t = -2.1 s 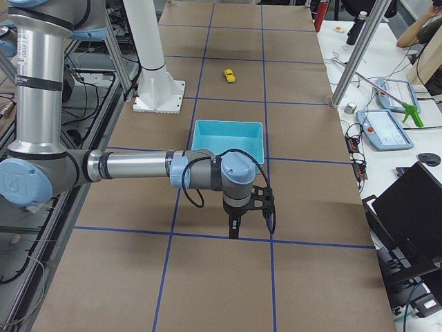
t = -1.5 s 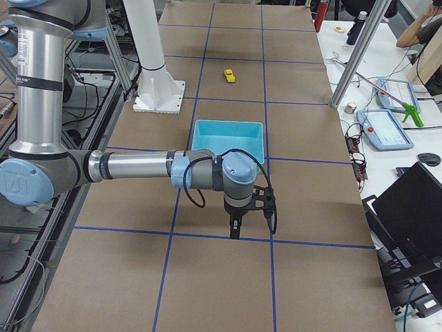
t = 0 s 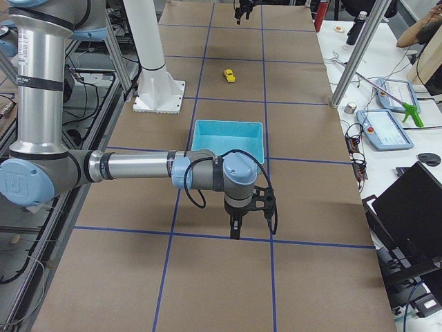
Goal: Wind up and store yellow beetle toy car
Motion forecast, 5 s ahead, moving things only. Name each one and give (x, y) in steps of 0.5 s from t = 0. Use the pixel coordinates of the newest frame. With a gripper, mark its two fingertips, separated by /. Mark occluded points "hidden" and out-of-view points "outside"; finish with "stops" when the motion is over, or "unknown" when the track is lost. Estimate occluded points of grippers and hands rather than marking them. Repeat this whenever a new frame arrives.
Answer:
robot's left gripper: (247, 19)/(239, 23) (242, 37)/(230, 41) (238, 48)/(225, 53) (241, 52)/(227, 58) (239, 65)/(225, 68) (237, 71)/(223, 73) (237, 71)/(224, 73) (238, 74)/(224, 77) stops

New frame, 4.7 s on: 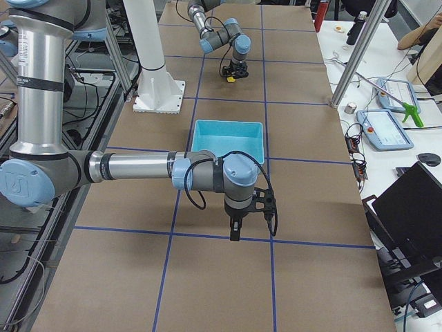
yellow beetle toy car: (229, 75) (230, 75) (230, 75) (231, 74) (234, 69) (241, 59) (241, 57) (239, 58) (238, 57) stops
robot's left gripper: (238, 74)/(227, 76) (238, 76)/(227, 77) (235, 77)/(227, 78) (233, 77)/(226, 78) (243, 68)/(236, 68) (248, 61)/(240, 60) (244, 59)/(236, 59) (243, 62)/(236, 61) (241, 61)/(234, 59) stops

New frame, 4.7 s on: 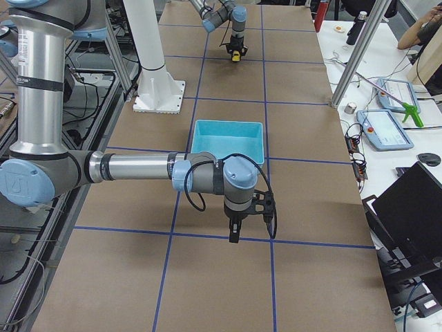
yellow beetle toy car: (236, 56) (236, 55) (235, 54) (234, 52) (233, 50) (233, 48) (232, 47) (232, 46) (231, 44) (232, 46) (232, 48)
robot's left gripper: (240, 59)/(233, 58) (240, 59)/(233, 57) (239, 57)/(232, 56) (238, 55)/(232, 54) (237, 53)/(230, 52) (237, 51)/(230, 50) (236, 50)/(229, 49) (236, 48)/(229, 47) (235, 47)/(229, 46) (236, 45)/(230, 44) (242, 41)/(230, 40)

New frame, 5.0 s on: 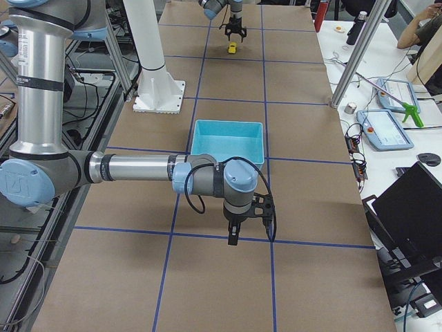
yellow beetle toy car: (232, 48) (228, 71) (225, 87) hidden hidden hidden hidden (216, 122) stops
robot's left gripper: (242, 41)/(230, 40) (245, 36)/(233, 36) (247, 29)/(235, 32) (249, 17)/(242, 23) (252, 1)/(248, 7) outside outside stops
robot's right gripper: (235, 216)/(232, 241) (235, 216)/(233, 241) (235, 216)/(233, 240) (237, 213)/(236, 237) (245, 177)/(252, 198) (231, 134)/(242, 152) (214, 99)/(226, 113) (204, 104)/(221, 111) (212, 109)/(230, 111) (213, 112)/(230, 112) (207, 116)/(224, 115)

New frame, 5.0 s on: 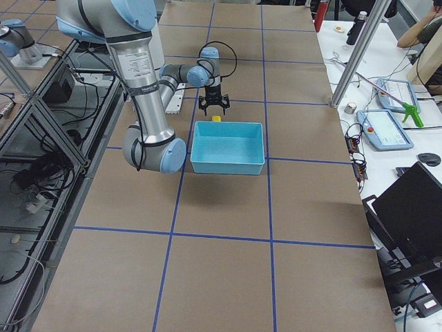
yellow beetle toy car: (216, 122) (216, 122) (216, 122) (216, 122) (216, 122) (219, 118) (225, 109) (231, 101) (236, 112) (233, 125) (230, 139)
robot's right gripper: (207, 116)/(224, 115) (210, 116)/(226, 115) (211, 118)/(227, 116) (209, 119)/(225, 118) (209, 122)/(225, 121) (211, 123)/(223, 122) (215, 116)/(223, 116) (226, 101)/(235, 100) (231, 119)/(240, 118) (231, 140)/(241, 139) (225, 145)/(234, 144)

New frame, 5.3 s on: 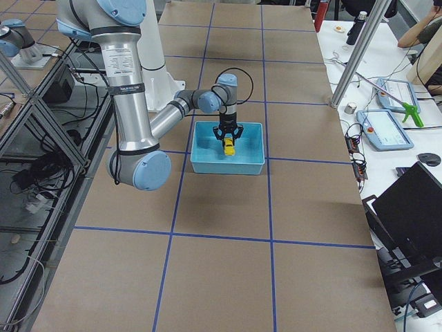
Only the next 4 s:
robot's right gripper: (224, 146)/(233, 146) (220, 145)/(236, 144) (230, 134)/(249, 134) (244, 129)/(261, 139) (245, 167)/(250, 188) (238, 193)/(239, 216) (237, 197)/(237, 220) stops

